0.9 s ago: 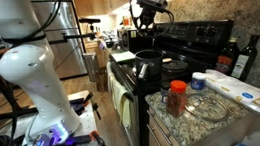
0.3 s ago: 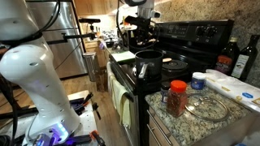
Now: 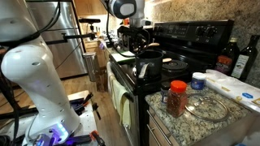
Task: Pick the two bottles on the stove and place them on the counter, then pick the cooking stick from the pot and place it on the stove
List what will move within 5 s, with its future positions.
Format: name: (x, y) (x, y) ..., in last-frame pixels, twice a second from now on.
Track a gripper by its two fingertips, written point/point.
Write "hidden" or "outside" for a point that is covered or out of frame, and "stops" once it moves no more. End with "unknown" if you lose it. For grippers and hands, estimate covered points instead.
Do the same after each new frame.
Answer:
wooden cooking stick: (146, 47) (147, 46) (146, 43) (140, 45) (140, 55) (148, 61) (149, 62) stops
gripper: (139, 53)/(136, 52) (139, 52)/(136, 51) (137, 50)/(134, 49) (127, 51)/(126, 50) (125, 59)/(124, 58) (134, 65)/(133, 63) (135, 66)/(134, 63) (134, 65)/(131, 60) (131, 60)/(129, 57) (123, 52)/(120, 51) (121, 41)/(117, 41)

